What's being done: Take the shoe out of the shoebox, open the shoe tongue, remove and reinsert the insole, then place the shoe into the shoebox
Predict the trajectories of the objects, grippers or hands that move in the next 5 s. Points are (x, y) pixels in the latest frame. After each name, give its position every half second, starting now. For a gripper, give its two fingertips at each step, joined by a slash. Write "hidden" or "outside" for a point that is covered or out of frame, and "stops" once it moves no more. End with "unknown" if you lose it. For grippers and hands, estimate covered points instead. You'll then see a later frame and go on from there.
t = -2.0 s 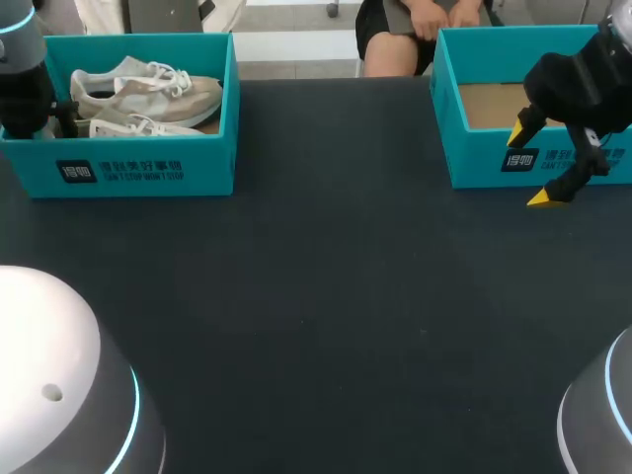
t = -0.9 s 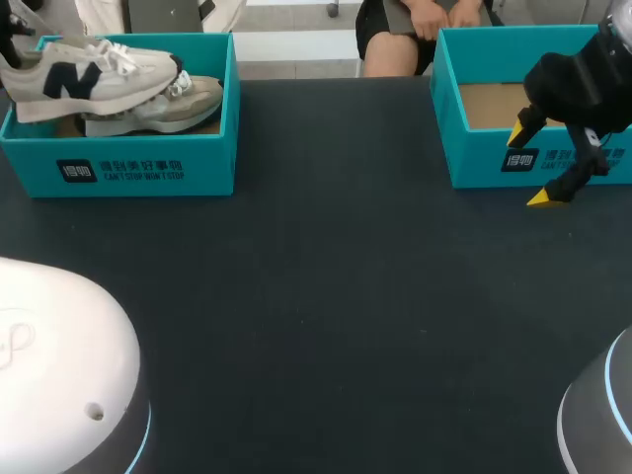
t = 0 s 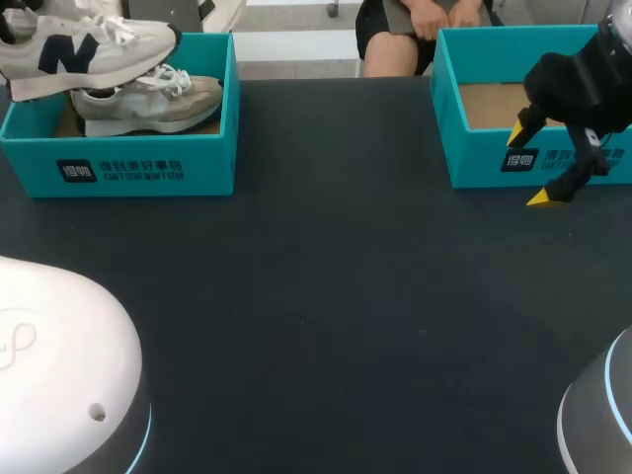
white sneaker with black N logo: (87, 56) (104, 57) (157, 90) (193, 123) (210, 148) (235, 178) (273, 213) (301, 238) (300, 264) (303, 285) (303, 297)
robot's left gripper: (4, 68)/outside (18, 72)/(8, 71) (66, 100)/(56, 99) (95, 130)/(83, 128) (101, 135)/(90, 132) (126, 176)/(115, 173) (170, 220)/(159, 218) (211, 248)/(200, 247) (203, 272)/(194, 271) (214, 291)/(205, 291) (215, 305)/(200, 304)

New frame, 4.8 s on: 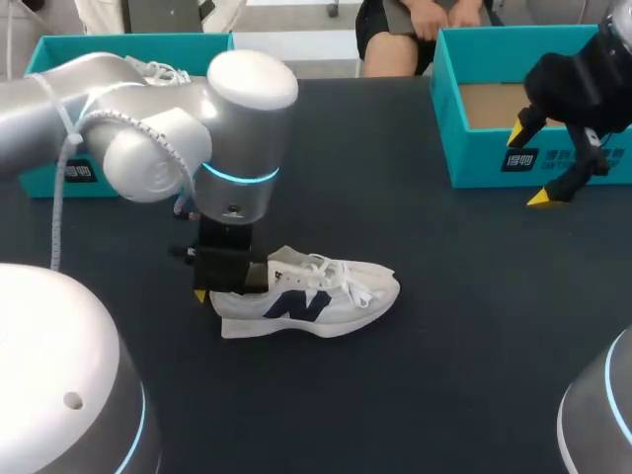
robot's left gripper: (213, 302)/(204, 301) (231, 302)/(193, 300) (243, 274)/(186, 277) (220, 244)/(162, 255) (203, 208)/(148, 233) (169, 180)/(124, 216) (157, 173)/(127, 207) (123, 213)/(97, 254) (119, 255)/(100, 298) (119, 253)/(104, 298) (139, 282)/(128, 328)

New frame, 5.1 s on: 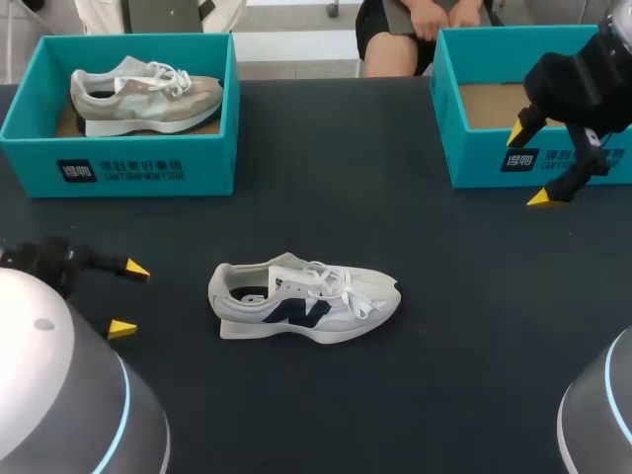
robot's left gripper: (147, 284)/(137, 330) (192, 282)/(185, 327) (227, 277)/(222, 322) (245, 287)/(241, 332) (248, 292)/(244, 332) stops
robot's right gripper: (532, 208)/(514, 156) (532, 208)/(514, 156) (532, 208)/(514, 155) (532, 208)/(514, 155) (532, 208)/(514, 155) (532, 208)/(514, 155) (489, 197)/(496, 152) (454, 184)/(489, 155) (359, 208)/(409, 192) (331, 210)/(383, 193) (317, 227)/(375, 218)

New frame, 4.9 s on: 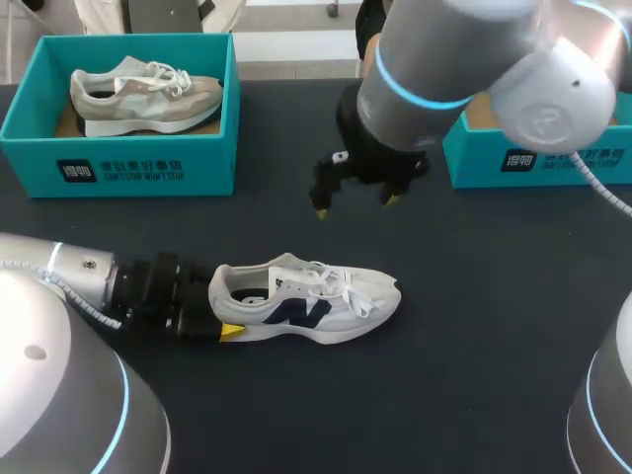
robot's right gripper: (324, 215)/(379, 203) (272, 241)/(334, 237) (242, 247)/(304, 239) (242, 255)/(302, 247) (260, 270)/(316, 258) (256, 290)/(308, 277) (276, 293)/(323, 276) (291, 290)/(337, 271) (280, 285)/(321, 270) (273, 300)/(320, 285) (300, 282)/(334, 270)

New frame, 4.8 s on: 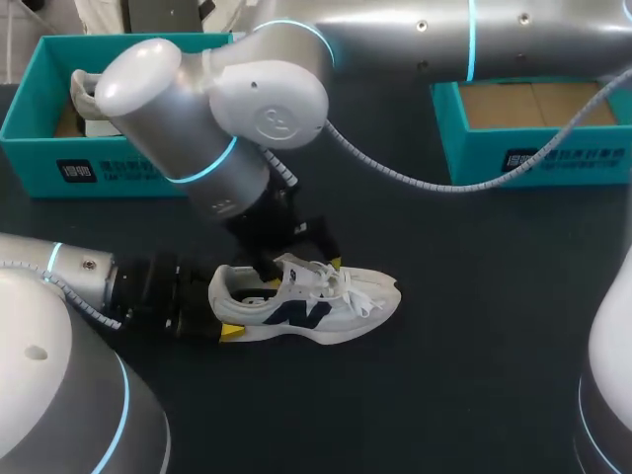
robot's right gripper: (289, 290)/(334, 274) (312, 273)/(325, 269) (340, 269)/(341, 268) (378, 276)/(379, 276) (377, 292)/(394, 288) (335, 231)/(386, 213) (267, 212)/(293, 192) (266, 204)/(267, 204) (281, 237)/(281, 237) (271, 274)/(271, 274) (263, 288)/(263, 288)

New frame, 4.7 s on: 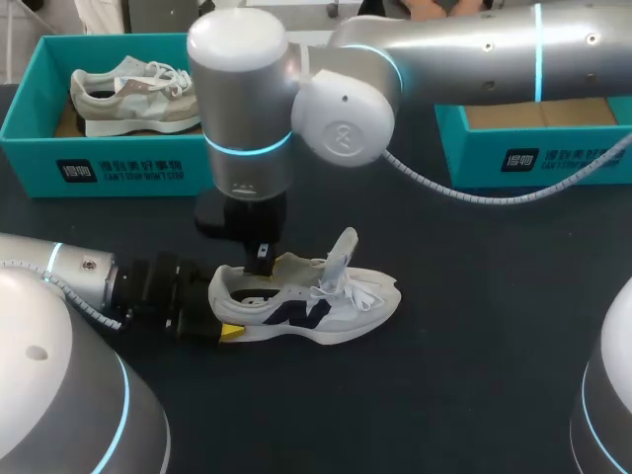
black insole with white logo: (304, 304) (304, 304) (304, 304) (304, 304) (305, 305) (305, 306) (305, 305) (306, 297) (290, 282) (274, 275) (270, 275)
robot's right gripper: (266, 283)/(266, 283) (264, 288)/(264, 288) (265, 286)/(265, 286) (273, 296)/(273, 294) (275, 304)/(277, 292) (273, 312)/(275, 305) (280, 309)/(280, 309) (295, 288)/(295, 288) (272, 260)/(272, 260) (244, 255)/(247, 246) (237, 265)/(251, 236)

